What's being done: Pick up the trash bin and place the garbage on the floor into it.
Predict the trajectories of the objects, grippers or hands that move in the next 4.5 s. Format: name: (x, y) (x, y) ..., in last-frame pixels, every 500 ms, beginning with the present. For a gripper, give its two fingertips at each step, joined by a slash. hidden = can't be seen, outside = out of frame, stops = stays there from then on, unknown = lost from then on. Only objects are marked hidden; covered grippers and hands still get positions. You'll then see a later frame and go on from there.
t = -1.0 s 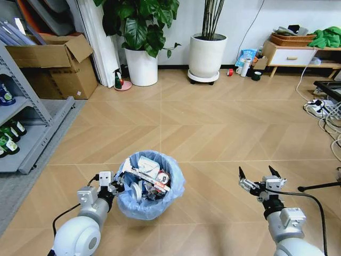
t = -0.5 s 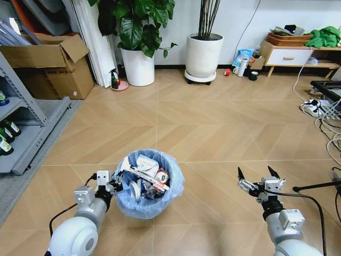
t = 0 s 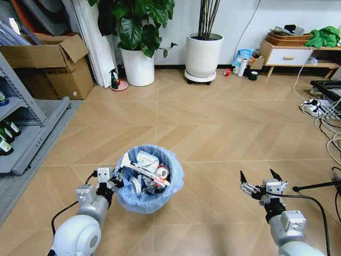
trash bin with blue liner: (150, 179) (146, 183) (142, 187) (133, 190) (122, 193) (118, 194) stops
robot's left gripper: (122, 167)/(123, 167) (122, 169)/(123, 169) (122, 170)/(122, 170) (108, 184)/(109, 184) (96, 188)/(96, 187) (93, 191)/(95, 190) (85, 192)/(98, 186) (64, 172)/(87, 166) (82, 171)/(110, 169) (94, 176)/(121, 176)
robot's right gripper: (268, 170)/(242, 172) (269, 175)/(244, 176) (270, 172)/(244, 173) (275, 168)/(248, 168) (279, 167)/(253, 167) (276, 166)/(250, 166) (277, 167)/(250, 166) (289, 162)/(261, 159) (295, 160)/(262, 157) (273, 152)/(242, 155)

